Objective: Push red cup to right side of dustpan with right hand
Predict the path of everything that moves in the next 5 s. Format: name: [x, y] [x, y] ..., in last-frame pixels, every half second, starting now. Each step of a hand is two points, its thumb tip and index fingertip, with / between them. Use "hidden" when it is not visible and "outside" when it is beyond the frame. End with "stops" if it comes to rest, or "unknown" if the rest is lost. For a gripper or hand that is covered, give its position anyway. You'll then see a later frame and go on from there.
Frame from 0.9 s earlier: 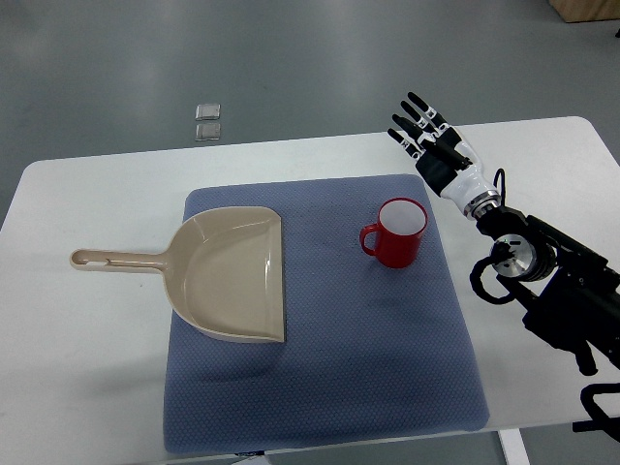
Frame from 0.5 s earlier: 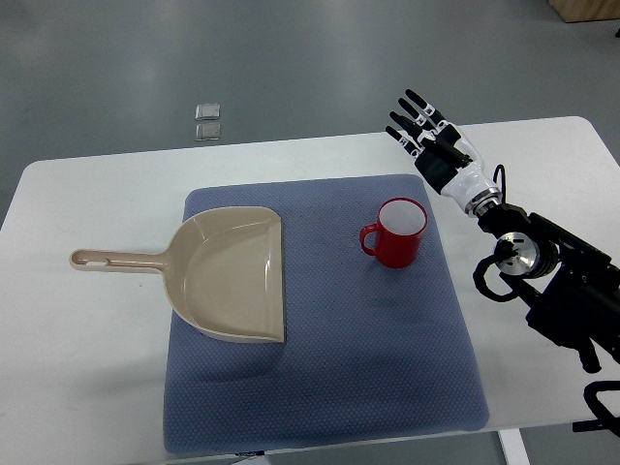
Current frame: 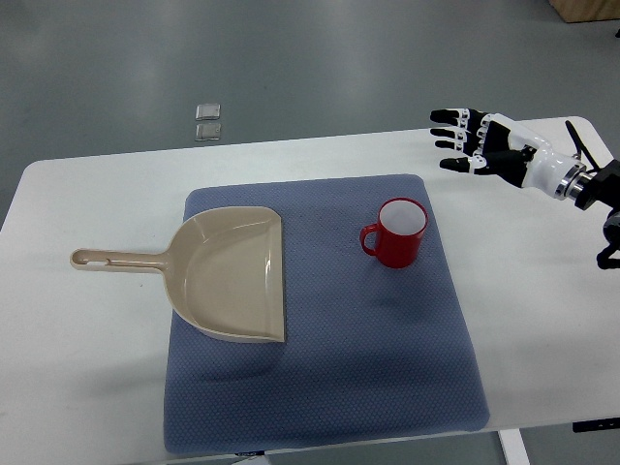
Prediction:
red cup: [397, 233] [397, 233] [397, 233] [393, 235] [391, 236] [395, 234] [390, 236] [385, 239] [365, 243] [332, 252] [326, 254]
right robot hand: [441, 164]/[431, 116] [429, 217]/[413, 164] [405, 247]/[391, 191] [387, 253]/[376, 199] [383, 252]/[373, 199] [383, 245]/[374, 191] [374, 245]/[365, 191] [367, 251]/[359, 196] [346, 255]/[340, 201] [313, 264]/[308, 208] [305, 267]/[301, 211]

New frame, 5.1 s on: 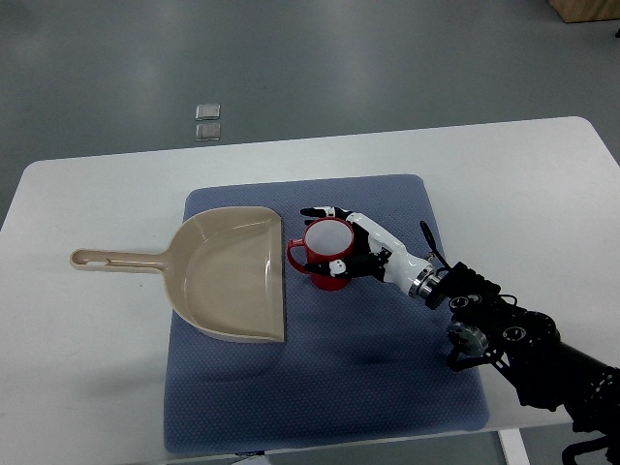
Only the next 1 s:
red cup: [326, 254] [319, 261] [312, 263]
right robot hand: [305, 267]/[301, 211] [297, 279]/[293, 222] [289, 275]/[284, 217]

